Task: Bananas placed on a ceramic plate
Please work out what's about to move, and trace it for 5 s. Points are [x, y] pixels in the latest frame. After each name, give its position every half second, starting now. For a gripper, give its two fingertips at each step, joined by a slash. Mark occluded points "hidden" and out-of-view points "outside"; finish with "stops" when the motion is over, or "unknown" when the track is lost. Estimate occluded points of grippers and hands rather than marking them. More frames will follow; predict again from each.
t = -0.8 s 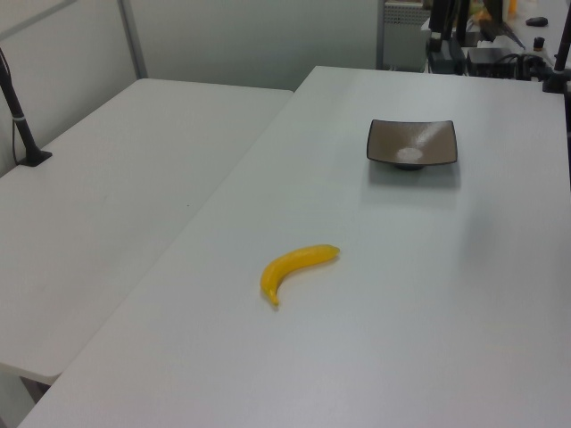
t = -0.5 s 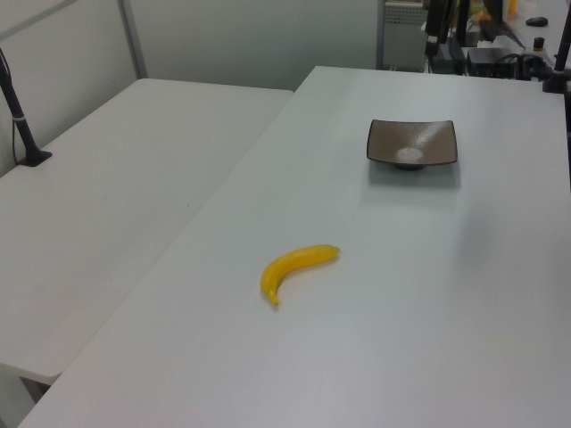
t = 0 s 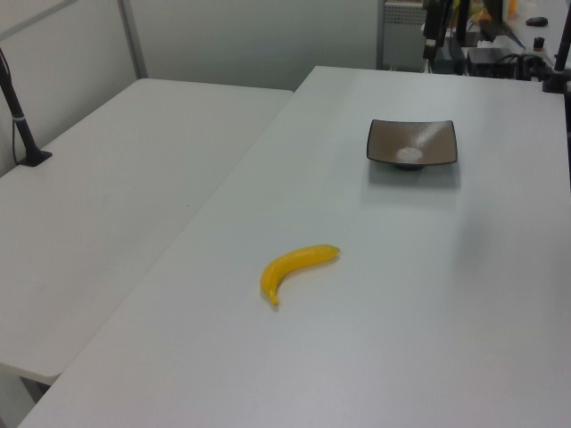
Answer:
yellow banana: [294, 264] [294, 264] [294, 264] [294, 264] [294, 264] [294, 264] [294, 264] [293, 263] [288, 255] [286, 212] [329, 127]
gripper: [439, 49]/[430, 61] [417, 83]/[409, 97] [355, 140]/[340, 156] [333, 194]/[327, 216] [313, 225]/[316, 253] [309, 238]/[314, 267] [309, 247]/[314, 272] [308, 250]/[312, 268] [308, 251]/[311, 262] [303, 208]/[304, 219] [346, 122]/[344, 131]

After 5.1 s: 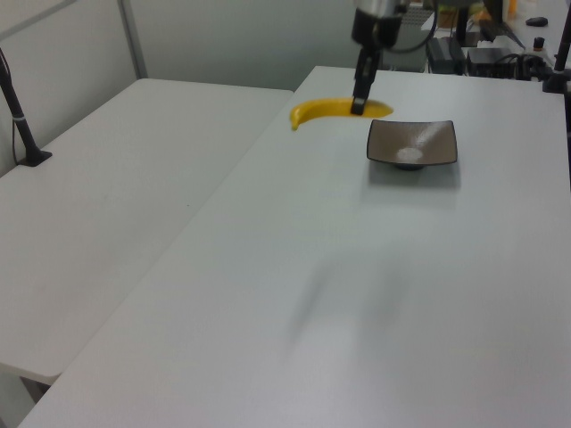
yellow banana: [339, 108] [380, 91] [426, 79] [439, 97] [436, 115] [428, 127] [415, 139] [410, 144] stops
gripper: [357, 109]/[355, 118] [396, 90]/[397, 95] [437, 80]/[440, 81] [451, 98]/[454, 98] [453, 116]/[455, 116] [439, 128]/[441, 129] [432, 131]/[435, 132] [425, 118]/[429, 120] [446, 57]/[435, 62] [478, 25]/[465, 33] [450, 42]/[441, 54]

